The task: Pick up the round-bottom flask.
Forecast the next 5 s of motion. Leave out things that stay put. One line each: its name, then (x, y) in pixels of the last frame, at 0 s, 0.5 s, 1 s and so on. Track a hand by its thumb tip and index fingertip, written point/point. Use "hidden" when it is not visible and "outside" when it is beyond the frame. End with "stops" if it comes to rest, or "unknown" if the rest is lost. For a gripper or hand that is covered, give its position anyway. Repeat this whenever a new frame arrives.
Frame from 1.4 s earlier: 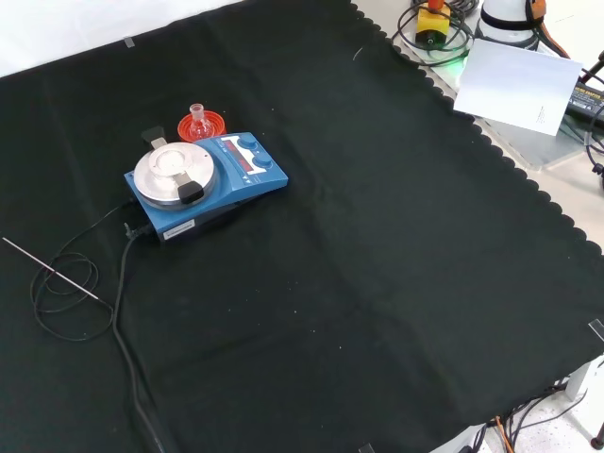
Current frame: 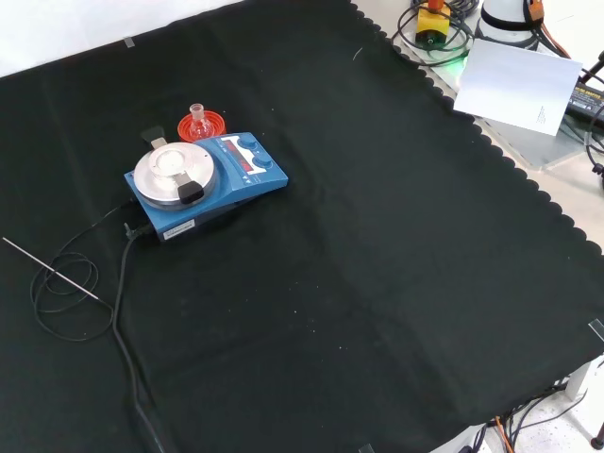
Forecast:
white five-fingered robot hand: outside outside outside (226, 22)/(183, 14) (218, 47)/(177, 36) (217, 75)/(176, 60) (215, 86)/(176, 74) (214, 98)/(176, 87) (216, 104)/(177, 93) (218, 109)/(180, 98) (216, 116)/(181, 104)

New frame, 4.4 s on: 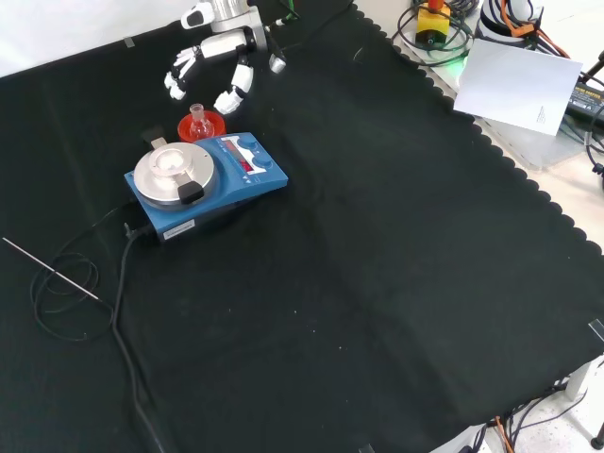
white five-fingered robot hand: (218, 108)/(179, 96) (217, 116)/(181, 105) (212, 114)/(179, 103) (210, 116)/(180, 105) (208, 117)/(181, 107) (207, 117)/(184, 107) (206, 116)/(187, 107) stops

